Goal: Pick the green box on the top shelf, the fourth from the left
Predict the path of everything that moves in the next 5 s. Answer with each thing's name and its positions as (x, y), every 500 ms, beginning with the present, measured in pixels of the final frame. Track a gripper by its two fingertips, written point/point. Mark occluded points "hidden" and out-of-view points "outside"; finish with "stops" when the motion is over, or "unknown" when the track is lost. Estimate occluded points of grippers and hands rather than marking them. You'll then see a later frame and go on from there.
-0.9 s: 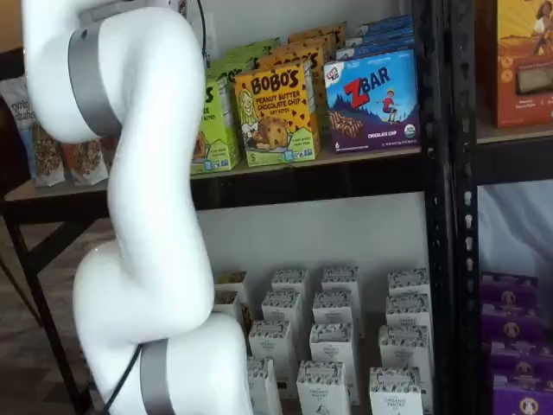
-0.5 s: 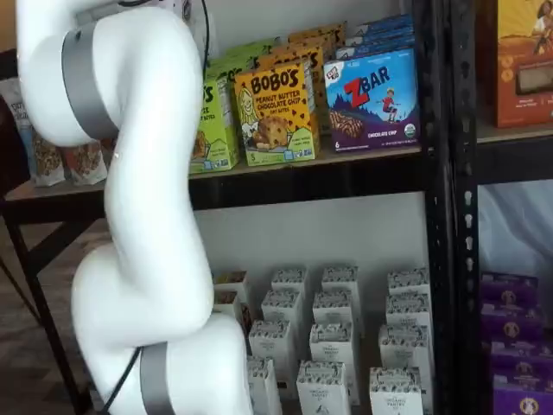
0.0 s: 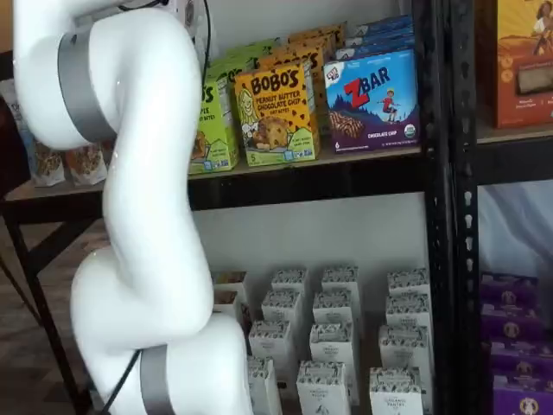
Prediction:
robot gripper: (175, 77)/(185, 77) (178, 76)/(188, 76) (180, 81)/(190, 81) (182, 93)/(192, 92) (182, 102)/(193, 100) (183, 104)/(193, 102) stops

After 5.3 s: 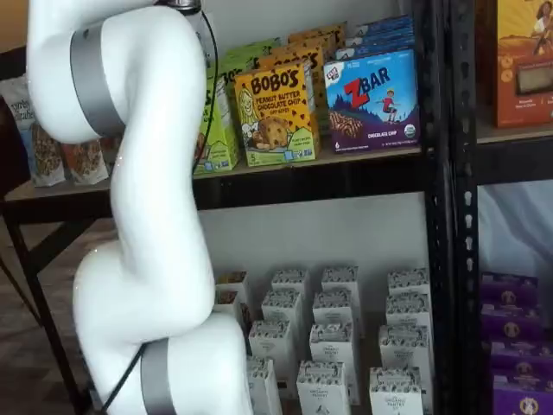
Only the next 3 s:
green Bobo's apple pie box: (200, 128) (200, 126) (200, 125) (199, 119) (197, 115) (196, 119) (198, 124)
robot gripper: (184, 106)/(192, 105) (184, 105)/(191, 103) (183, 103)/(191, 101) (180, 96)/(188, 94) (175, 91)/(184, 90) (173, 94)/(182, 91) (175, 98)/(184, 95)

